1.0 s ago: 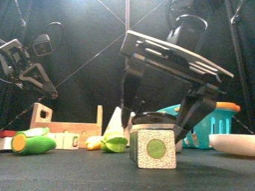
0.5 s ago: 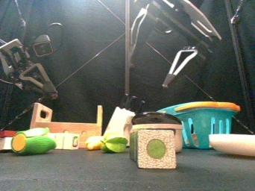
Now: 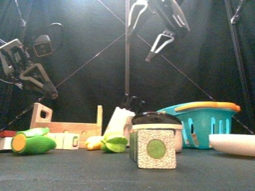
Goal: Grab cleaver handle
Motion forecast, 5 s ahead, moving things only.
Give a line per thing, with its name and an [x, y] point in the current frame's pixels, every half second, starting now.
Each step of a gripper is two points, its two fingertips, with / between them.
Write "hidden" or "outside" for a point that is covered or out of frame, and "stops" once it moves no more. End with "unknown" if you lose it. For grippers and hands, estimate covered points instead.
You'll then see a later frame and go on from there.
toy cleaver with black handle: [120, 116] [120, 116] [120, 116] [120, 116] [120, 116] [120, 116] [120, 116] [120, 116] [120, 116] [120, 115] [121, 110]
right gripper: [128, 43]/[147, 61] [120, 55]/[136, 69] [119, 69]/[134, 80] [118, 83]/[132, 91] [119, 91]/[130, 97] [121, 95]/[128, 99] [122, 100]/[127, 103] [123, 101]/[126, 103] [123, 101]/[126, 103] [123, 99]/[126, 101] [122, 92]/[125, 93]

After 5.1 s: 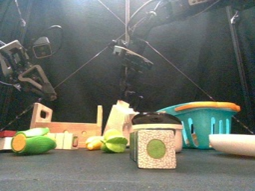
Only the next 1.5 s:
toy cleaver with black handle: [121, 109] [124, 96] [129, 80] [134, 71]
right gripper: [122, 90]/[125, 91] [125, 74]/[128, 75] [133, 58]/[136, 60] [139, 49]/[142, 51]

